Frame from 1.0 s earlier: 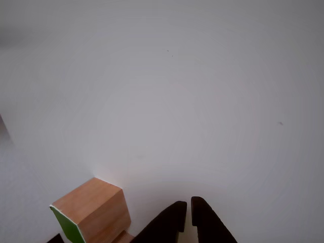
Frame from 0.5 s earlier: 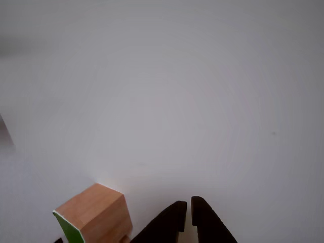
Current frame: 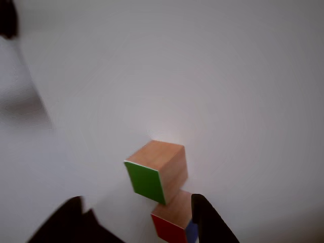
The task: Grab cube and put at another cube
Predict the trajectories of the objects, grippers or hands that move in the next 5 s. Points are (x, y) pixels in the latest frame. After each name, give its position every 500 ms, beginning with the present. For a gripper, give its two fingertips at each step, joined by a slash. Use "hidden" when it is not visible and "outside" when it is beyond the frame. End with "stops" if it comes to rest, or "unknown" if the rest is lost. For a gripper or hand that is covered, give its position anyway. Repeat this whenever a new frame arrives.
wooden cube with green face: (157, 171) (122, 171) (127, 172) (121, 200) (125, 219) (140, 211) (140, 211) (140, 211) (132, 211) (138, 219) (185, 239)
black gripper: (79, 197)/(196, 195) (33, 208)/(196, 194) (29, 209)/(196, 194) (31, 208)/(196, 195) (60, 203)/(196, 195) (86, 199)/(196, 194) (86, 199)/(196, 194) (86, 199)/(196, 194) (57, 205)/(196, 195) (54, 211)/(196, 196) (153, 202)/(195, 198)

